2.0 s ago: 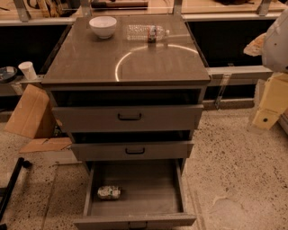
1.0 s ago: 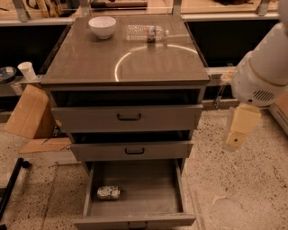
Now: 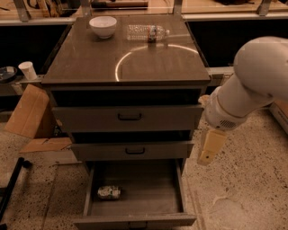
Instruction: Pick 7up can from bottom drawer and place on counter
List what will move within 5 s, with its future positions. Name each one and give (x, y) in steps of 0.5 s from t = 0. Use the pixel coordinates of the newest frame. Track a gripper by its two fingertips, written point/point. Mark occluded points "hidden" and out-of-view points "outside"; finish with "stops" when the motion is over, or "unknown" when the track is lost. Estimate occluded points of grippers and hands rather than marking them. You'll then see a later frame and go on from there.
robot gripper: (203, 164)/(199, 100) (190, 171)/(188, 111) (177, 178)/(176, 123) (168, 186)/(167, 134) (165, 194)/(163, 145) (160, 200)/(157, 154) (152, 204)/(147, 159) (148, 205)/(143, 161) (144, 205)/(140, 164) (137, 204)/(136, 164) (131, 203)/(132, 165)

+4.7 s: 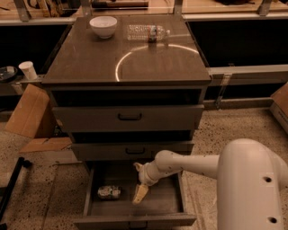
robot gripper: (135, 203)/(134, 164) (130, 203)/(130, 166) (124, 204)/(126, 168) (124, 206)/(126, 169) (122, 208)/(123, 171) (121, 208)/(122, 172) (119, 207)/(120, 172) (116, 207)/(118, 173) (113, 206)/(114, 177) (112, 201)/(112, 183) (113, 200)/(112, 185)

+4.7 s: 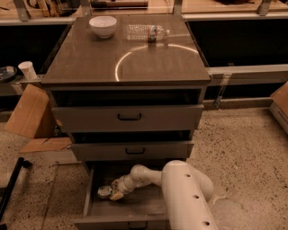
7up can: (108, 192) (110, 193) (112, 194) (111, 195) (104, 195) (99, 197) (97, 197) (91, 189) (86, 182) (86, 168) (87, 153)
robot gripper: (112, 199)/(111, 185) (114, 200)/(113, 185) (116, 202)/(115, 186) (115, 203)/(114, 186) (109, 204)/(107, 186) (104, 206)/(101, 187) (102, 206)/(99, 187) (97, 199)/(94, 178) (93, 193)/(89, 170) (93, 179)/(90, 156) (93, 166)/(92, 142)

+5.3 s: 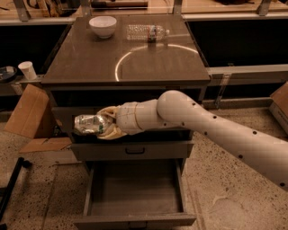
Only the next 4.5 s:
7up can: (92, 124) (92, 120) (86, 101) (79, 83) (78, 83) (75, 69) (74, 52) (78, 52) (80, 52) (81, 51)
robot gripper: (98, 137)/(97, 113) (97, 133)/(97, 109) (92, 114)/(91, 88) (87, 96)/(85, 70) (85, 95)/(84, 70) (82, 81)/(82, 57) (80, 65)/(83, 43) (83, 65)/(87, 44) (84, 64)/(90, 45) (85, 64)/(91, 45)

